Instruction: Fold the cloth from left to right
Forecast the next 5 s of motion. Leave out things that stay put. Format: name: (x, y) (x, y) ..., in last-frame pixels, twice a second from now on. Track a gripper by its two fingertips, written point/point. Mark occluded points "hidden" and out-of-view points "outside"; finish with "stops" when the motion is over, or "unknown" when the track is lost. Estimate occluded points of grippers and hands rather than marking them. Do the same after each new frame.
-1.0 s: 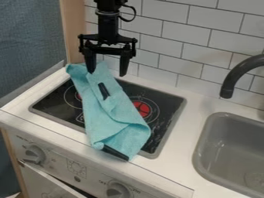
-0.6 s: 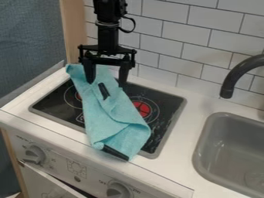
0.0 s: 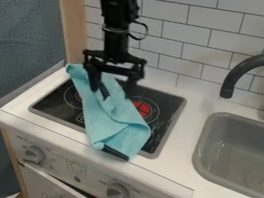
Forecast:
light blue cloth: (109, 110) (109, 110) (109, 110) (109, 110) (109, 111) (110, 112) (110, 110) (110, 104) (107, 97) (104, 94) (101, 91)
black robot gripper: (94, 91)/(128, 98) (110, 116)/(144, 130) (106, 131)/(137, 149) (107, 140)/(135, 160) (107, 148)/(134, 169) (117, 155)/(130, 164) (125, 152)/(131, 157) (130, 134)/(136, 136) (117, 91)/(123, 92) (106, 83)/(112, 83) (100, 84)/(106, 85)

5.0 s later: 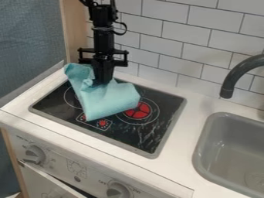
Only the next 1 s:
black robot gripper: (100, 84)/(106, 85) (88, 83)/(111, 84) (87, 79)/(115, 81)

